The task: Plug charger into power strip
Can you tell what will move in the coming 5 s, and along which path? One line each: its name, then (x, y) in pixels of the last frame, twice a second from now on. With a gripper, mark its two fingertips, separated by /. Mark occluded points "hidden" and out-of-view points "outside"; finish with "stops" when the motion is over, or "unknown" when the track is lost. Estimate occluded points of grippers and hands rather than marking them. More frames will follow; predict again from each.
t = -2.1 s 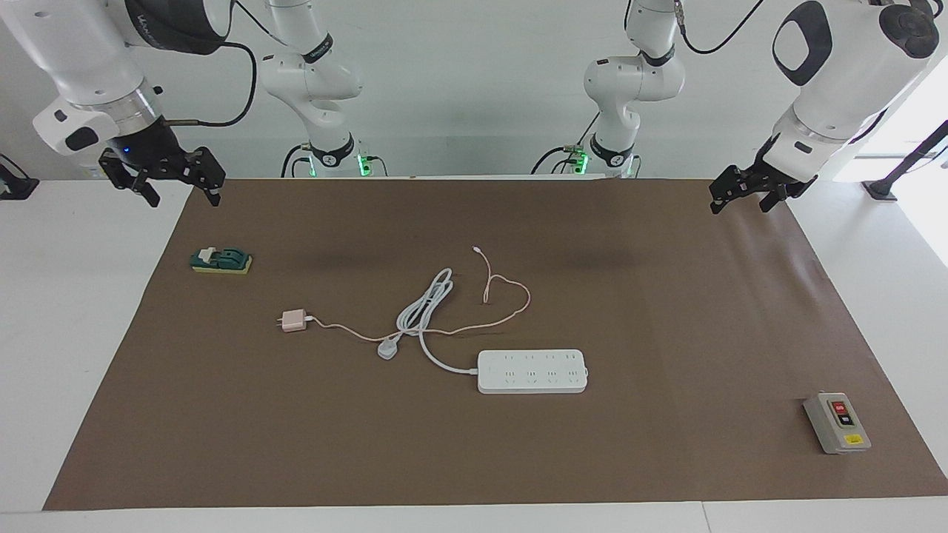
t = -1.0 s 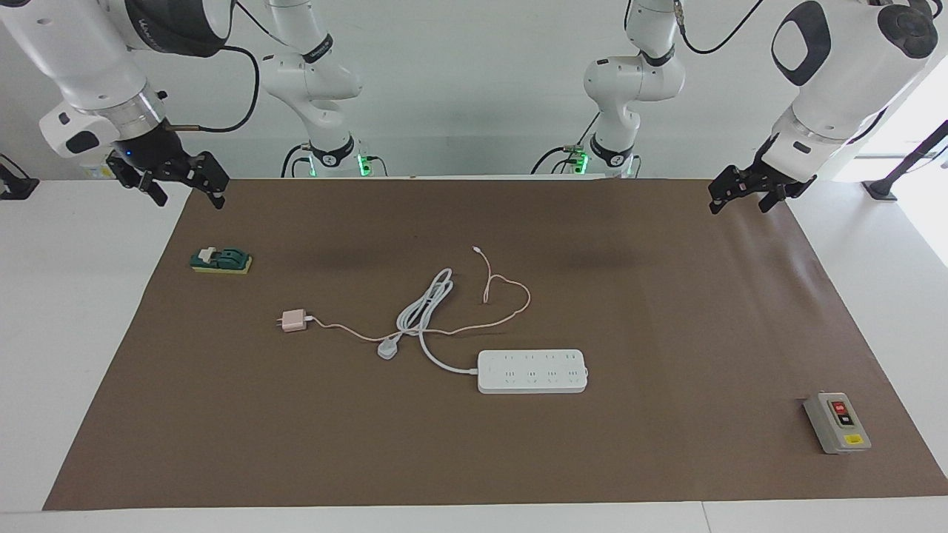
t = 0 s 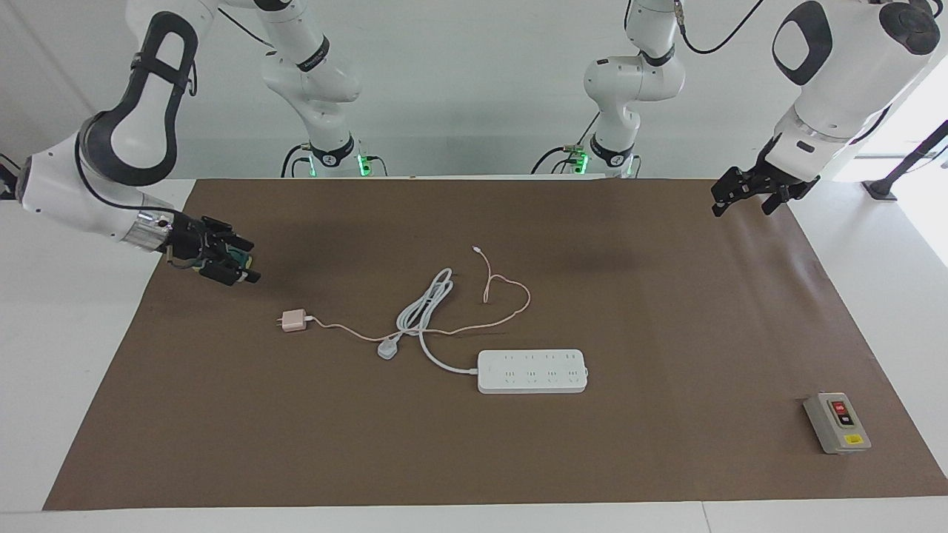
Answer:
pink charger with cable: (293, 320) (293, 320) (293, 320) (294, 319) (295, 317) (298, 314) (331, 300) (405, 287) (487, 272) (521, 268) (530, 268)
robot's left gripper: (719, 211)/(765, 209) (723, 220)/(770, 218) (705, 229)/(751, 229) (674, 226)/(708, 233) (616, 216)/(634, 234) (569, 233)/(574, 256) (553, 250)/(554, 274) (549, 255)/(544, 278) (550, 257)/(543, 280) (550, 259)/(543, 281) (549, 265)/(542, 286)
robot's right gripper: (251, 249)/(258, 277) (275, 277)/(273, 312) (293, 296)/(291, 330) (292, 302)/(289, 335) (297, 311)/(294, 330) (299, 311)/(297, 328) (334, 291)/(333, 311) (404, 281)/(404, 303) (485, 265)/(485, 286) (522, 260)/(523, 280) (528, 260)/(530, 280)

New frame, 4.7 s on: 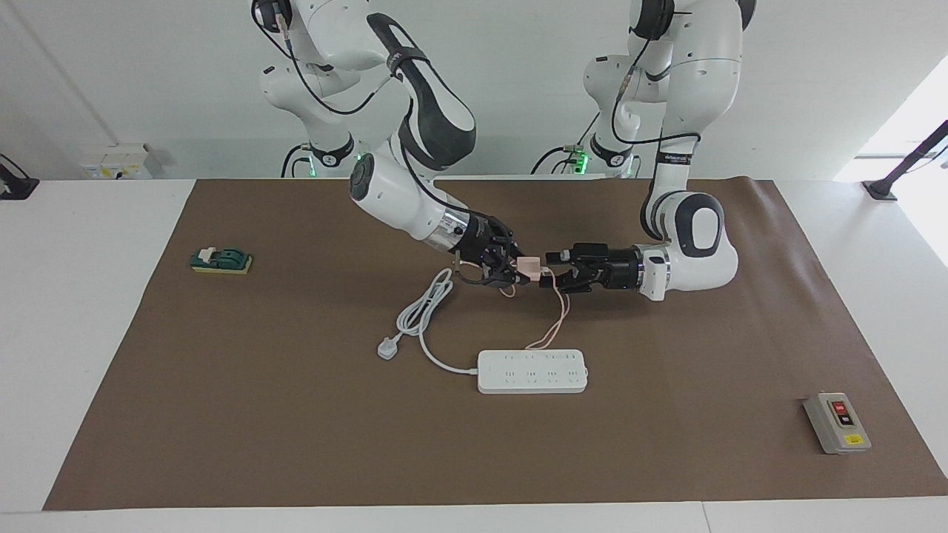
pink charger with cable: (527, 268) (532, 268) (533, 268) (534, 268) (535, 268) (535, 268) (536, 268) (536, 268) (540, 271) (568, 282) (616, 269)
robot's left gripper: (550, 260)/(543, 282) (547, 265)/(540, 286) (550, 263)/(542, 287) (553, 263)/(545, 289) (554, 267)/(548, 292) (553, 262)/(547, 288) (550, 263)/(544, 287) (542, 271)/(540, 280) (545, 273)/(544, 282) (573, 285)/(576, 292) (624, 273)/(632, 276)
robot's right gripper: (524, 260)/(526, 281) (529, 261)/(531, 281) (530, 261)/(532, 281) (530, 261)/(532, 281) (530, 261)/(532, 281) (532, 260)/(533, 280) (532, 260)/(533, 280) (532, 260)/(534, 280) (535, 249)/(536, 285) (521, 257)/(519, 297) (440, 277)/(435, 317)

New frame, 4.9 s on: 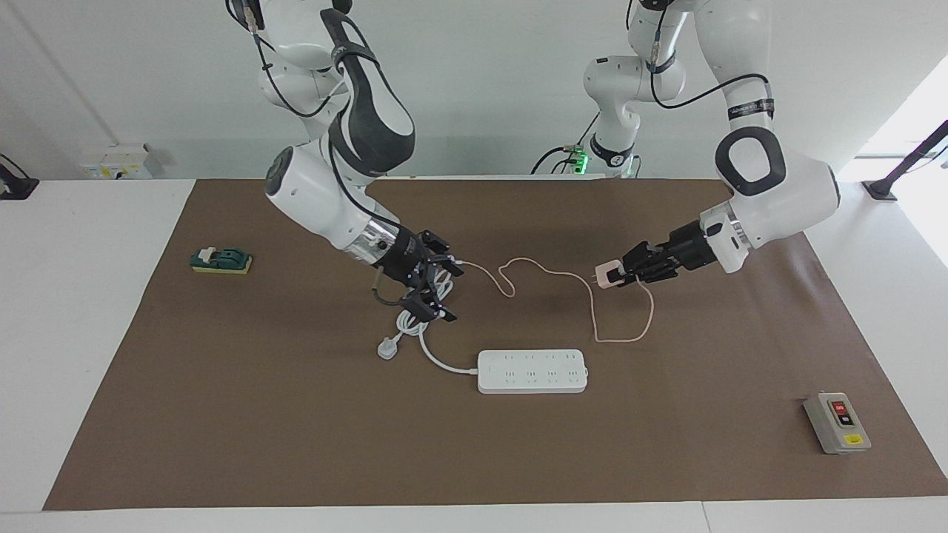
pink charger with cable: (609, 274) (652, 245) (673, 245) (672, 247) (652, 266) (617, 316) (594, 340) (586, 347) (580, 354) stops
robot's left gripper: (614, 278)/(621, 281) (657, 248)/(667, 249) (690, 250)/(701, 248) (687, 253)/(694, 246) (662, 269)/(663, 257) (631, 328)/(629, 314) (607, 347)/(604, 333) (602, 352)/(599, 338) (593, 361)/(590, 348) stops
robot's right gripper: (458, 276)/(452, 317) (362, 273)/(368, 309) (266, 269)/(297, 290) (208, 243)/(256, 247) (182, 196)/(234, 194) (165, 203)/(221, 203) (173, 204)/(228, 202) stops

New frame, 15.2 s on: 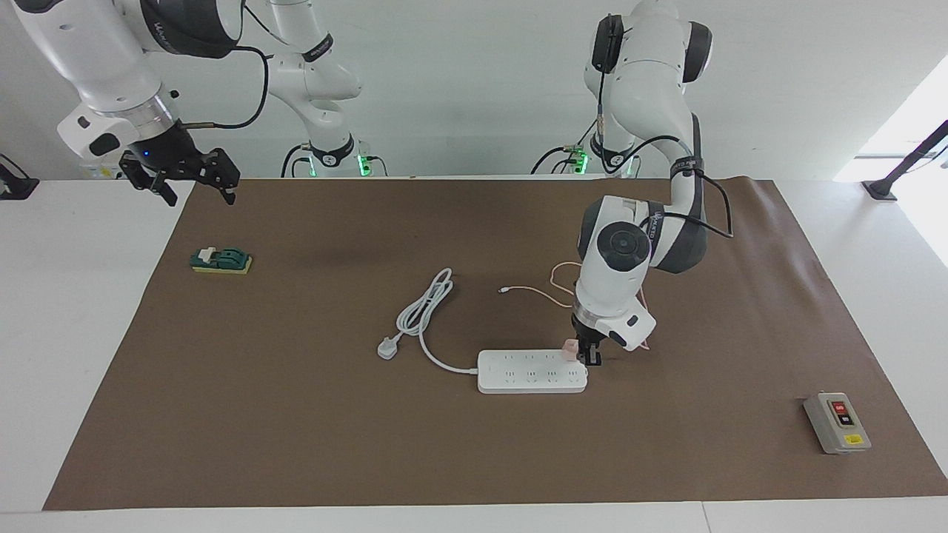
robot's left gripper: (584, 357)/(582, 343) (582, 356)/(580, 343) (582, 357)/(580, 344) (582, 357)/(580, 344) (582, 358)/(580, 345) (582, 357)/(580, 345) (597, 365)/(588, 330) (636, 337)/(635, 297) (720, 298)/(743, 269) (748, 233)/(790, 220) (739, 206)/(787, 201)

